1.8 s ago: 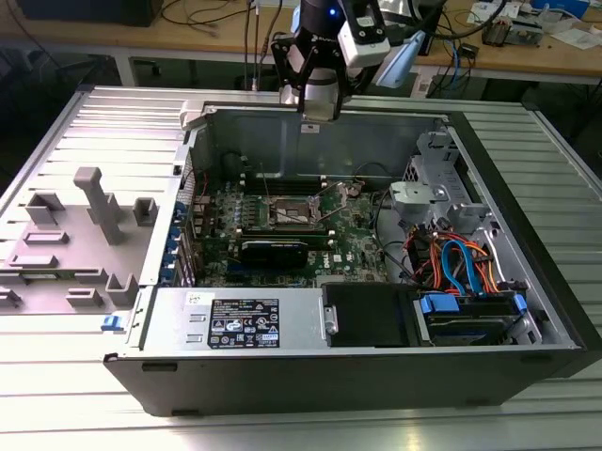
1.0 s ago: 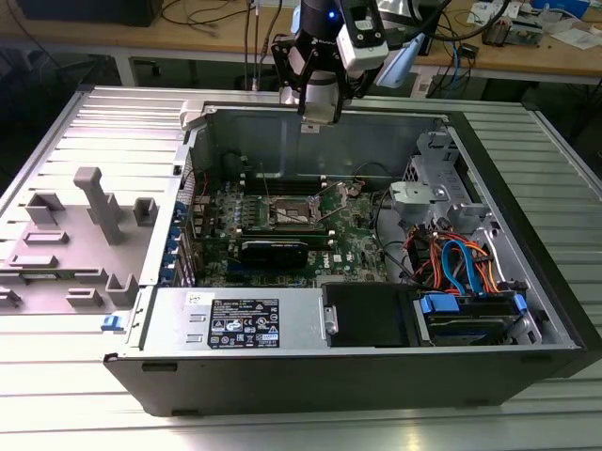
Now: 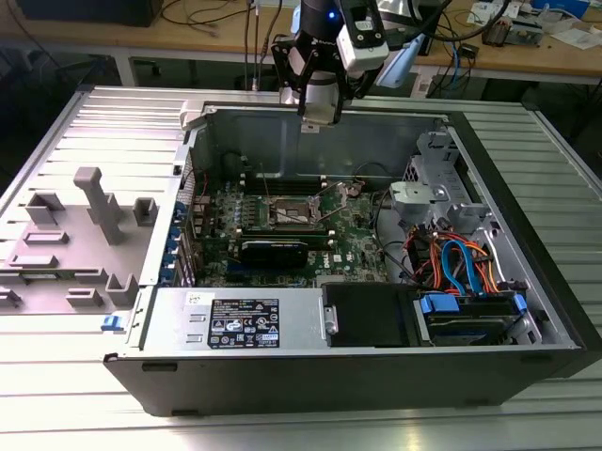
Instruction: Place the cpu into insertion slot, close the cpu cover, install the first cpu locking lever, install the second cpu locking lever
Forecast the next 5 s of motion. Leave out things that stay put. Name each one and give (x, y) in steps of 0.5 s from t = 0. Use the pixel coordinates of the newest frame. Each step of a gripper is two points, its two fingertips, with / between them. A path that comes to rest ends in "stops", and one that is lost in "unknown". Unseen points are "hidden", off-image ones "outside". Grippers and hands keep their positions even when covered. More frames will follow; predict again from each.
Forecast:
gripper: (334, 119)/(304, 114) (335, 120)/(304, 115) (335, 121)/(305, 115) (336, 123)/(306, 116) (336, 126)/(308, 117) stops

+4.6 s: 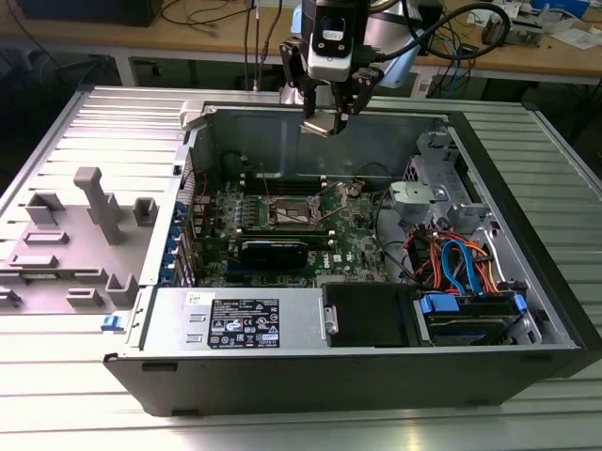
square silver CPU chip: (322, 123) (322, 124) (322, 126) (322, 127) (323, 128) (323, 129) (323, 130) (324, 132) stops
gripper: (336, 131)/(310, 119) (336, 131)/(311, 119) (336, 133)/(312, 120) (336, 134)/(313, 120) (336, 138)/(314, 123) (335, 141)/(315, 125) (335, 142)/(315, 126) (335, 142)/(315, 126) (334, 144)/(317, 127) (333, 147)/(318, 129) (332, 149)/(320, 131)

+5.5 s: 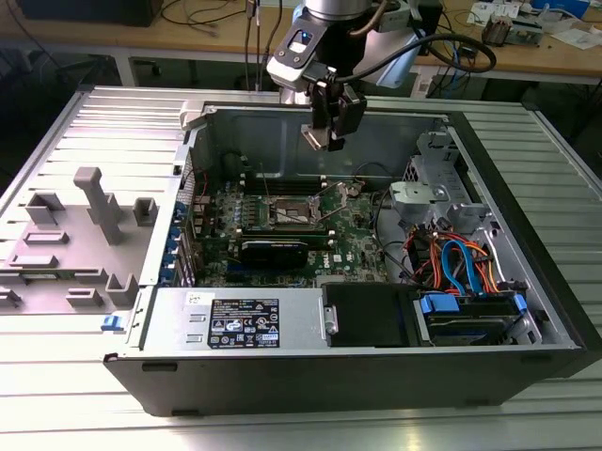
square silver CPU chip: (324, 136) (324, 137) (324, 139) (323, 140) (323, 142) (322, 144) (321, 146) (320, 148) (319, 150) stops
gripper: (332, 149)/(320, 131) (332, 149)/(320, 131) (332, 150)/(320, 132) (332, 153)/(321, 134) (330, 155)/(322, 136) (329, 158)/(322, 139) (324, 158)/(318, 139) (322, 160)/(319, 141) (320, 163)/(320, 144) (320, 166)/(320, 147) (319, 168)/(319, 149)

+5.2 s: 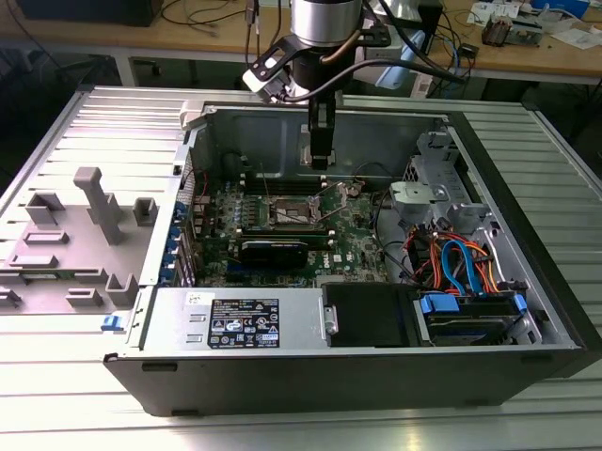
square silver CPU chip: (318, 155) (318, 155) (318, 158) (317, 163) (314, 168) (310, 172) (309, 175) (309, 178) stops
gripper: (319, 168)/(319, 149) (318, 168)/(319, 149) (318, 169)/(318, 151) (318, 175)/(318, 156) (315, 180)/(315, 161) (310, 184)/(311, 164) (309, 188)/(309, 169) (309, 189)/(309, 170) stops

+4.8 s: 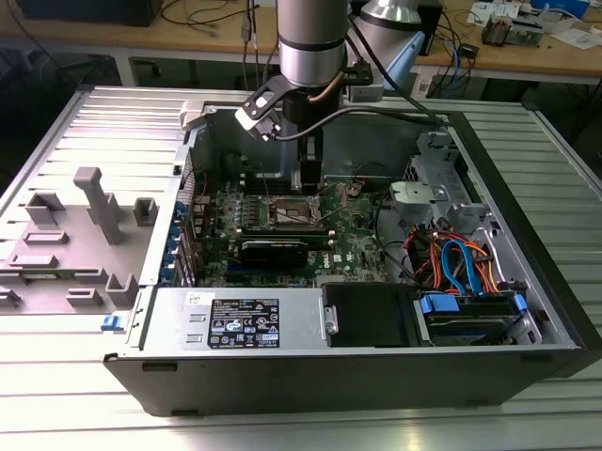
square silver CPU chip: (309, 180) (306, 182) (303, 183) (300, 183) (300, 183) (300, 183) (299, 186) (297, 189) (297, 193) (296, 197) (295, 201)
gripper: (309, 191)/(309, 172) (307, 194)/(306, 175) (302, 195)/(301, 175) (300, 195)/(300, 175) (300, 195)/(300, 175) (300, 195)/(300, 175) (299, 196)/(298, 177) (298, 200)/(297, 181) (298, 206)/(296, 186) (297, 209)/(296, 190) (295, 212)/(294, 193)

